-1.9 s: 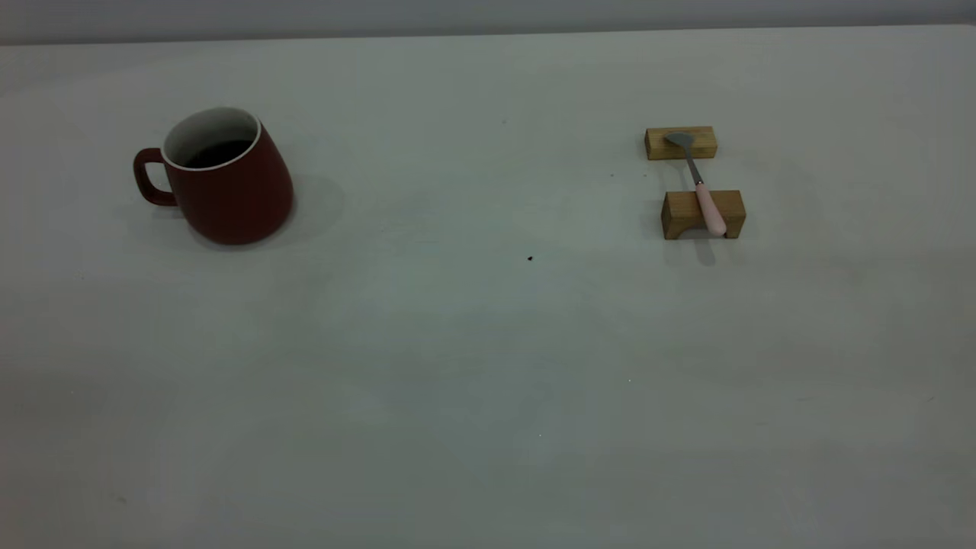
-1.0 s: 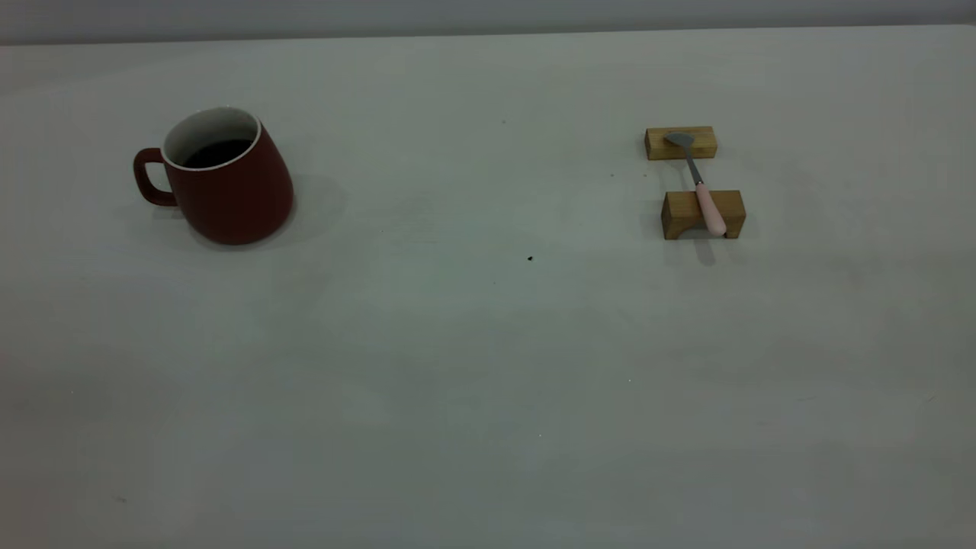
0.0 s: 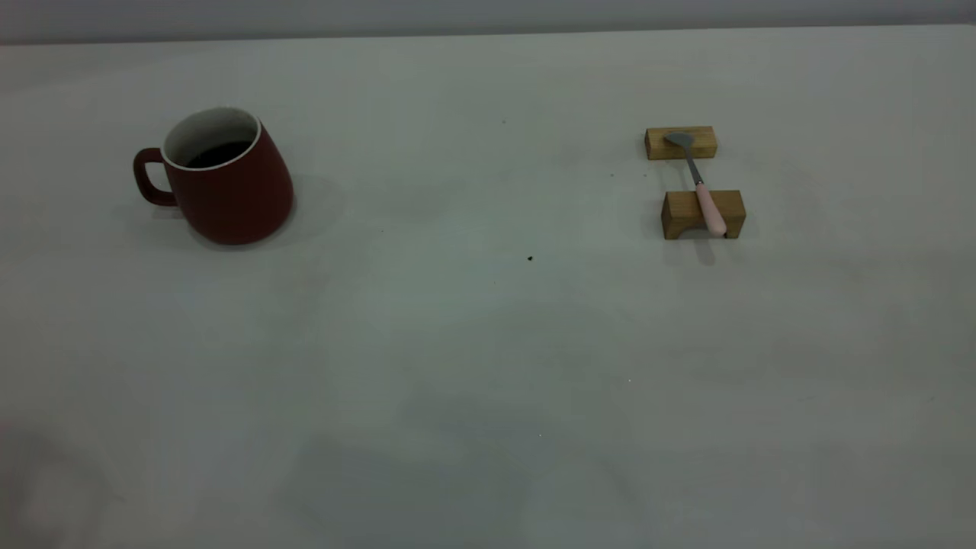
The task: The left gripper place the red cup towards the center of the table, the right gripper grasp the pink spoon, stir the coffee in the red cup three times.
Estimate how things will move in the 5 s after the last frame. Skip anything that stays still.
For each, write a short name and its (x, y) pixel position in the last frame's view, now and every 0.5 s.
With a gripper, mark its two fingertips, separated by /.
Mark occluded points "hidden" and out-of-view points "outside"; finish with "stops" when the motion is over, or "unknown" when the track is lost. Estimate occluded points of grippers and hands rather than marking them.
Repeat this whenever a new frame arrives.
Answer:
red cup: (221, 175) (221, 175) (221, 175) (221, 175) (256, 177) (295, 179) (366, 187) (411, 194) stops
robot's left gripper: outside outside (70, 87)/(70, 140) (136, 122)/(126, 169) (162, 148)/(152, 184) (211, 157)/(205, 175) (309, 167)/(303, 187) (363, 176)/(357, 201) (338, 36)/(356, 87) outside outside

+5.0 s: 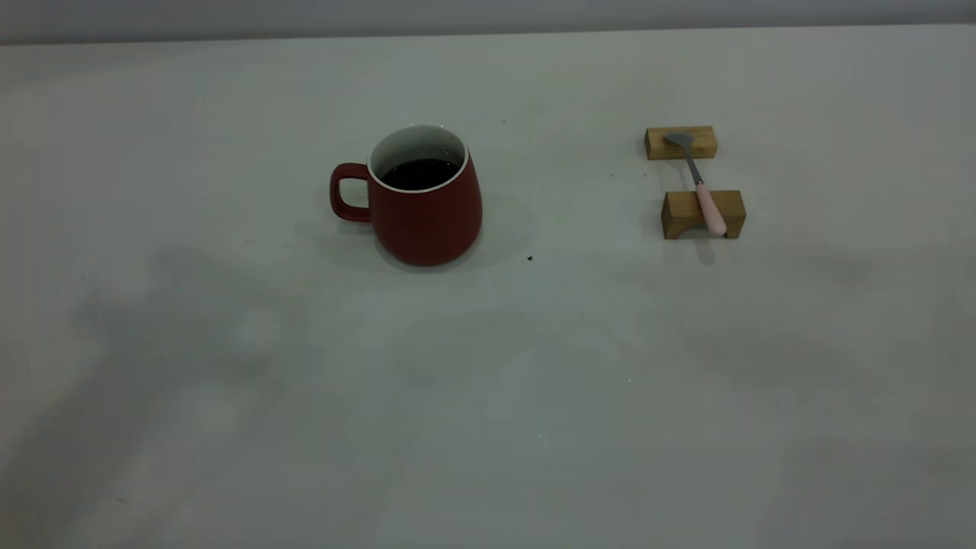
pink-handled spoon: (700, 185) (700, 185) (700, 185) (700, 185) (700, 185) (700, 185) (700, 185) (700, 185) (700, 185) (716, 172) (733, 159)
robot's right gripper: outside outside outside outside outside outside outside (740, 154)/(814, 141) (689, 203)/(757, 190) (683, 225)/(747, 212) (715, 233)/(746, 226)

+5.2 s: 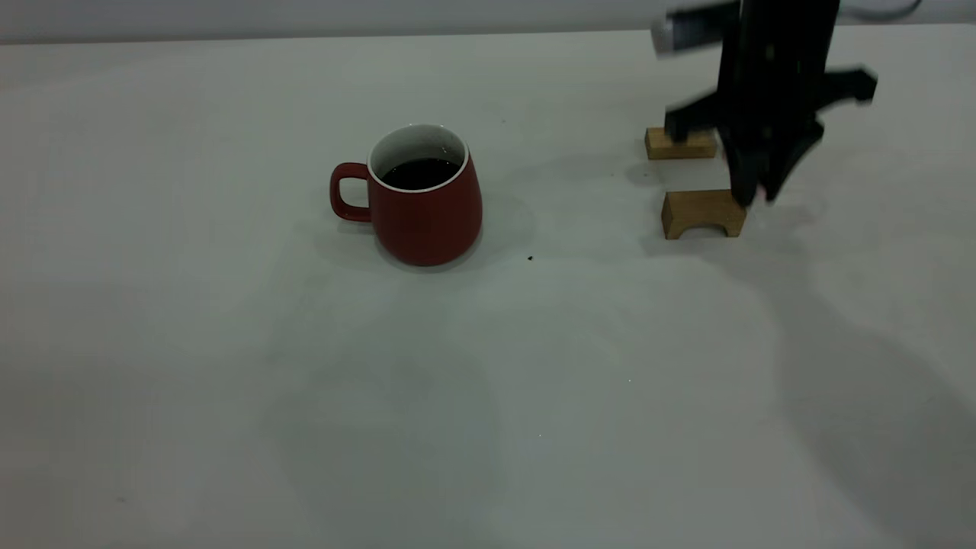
pink-handled spoon: (741, 153) hidden (391, 30) (369, 108) (410, 138) (415, 146) (414, 147) (419, 150) (409, 157) (392, 178) (387, 174)
robot's right gripper: (745, 207)/(759, 204) (465, 19)/(481, 30) outside (307, 49)/(306, 61) (359, 73)/(358, 84) (351, 65)/(352, 78) (335, 68)/(335, 80) (376, 84)/(376, 94) (366, 93)/(367, 105) (371, 110)/(385, 145) (459, 0)/(524, 47)

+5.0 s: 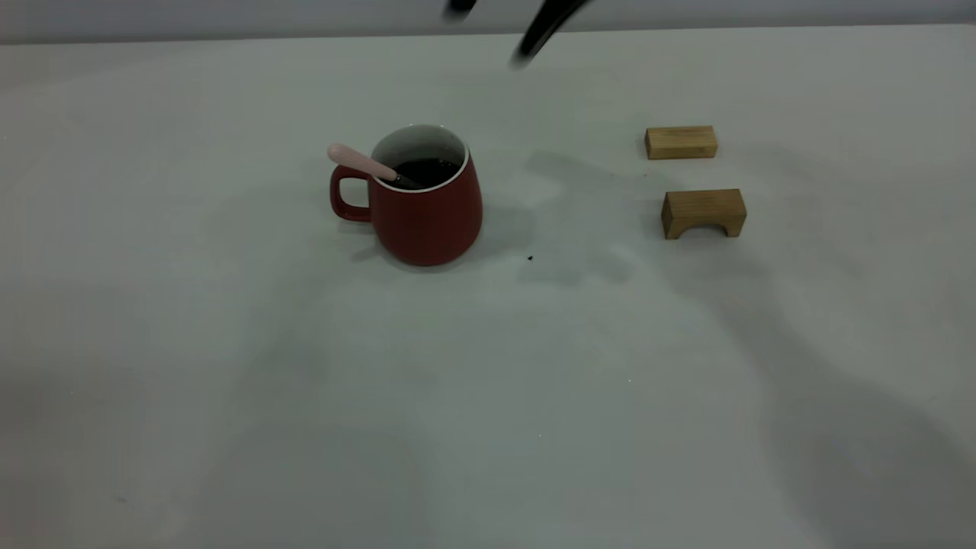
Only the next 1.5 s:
robot's right gripper: (444, 28)/(505, 75) outside outside outside

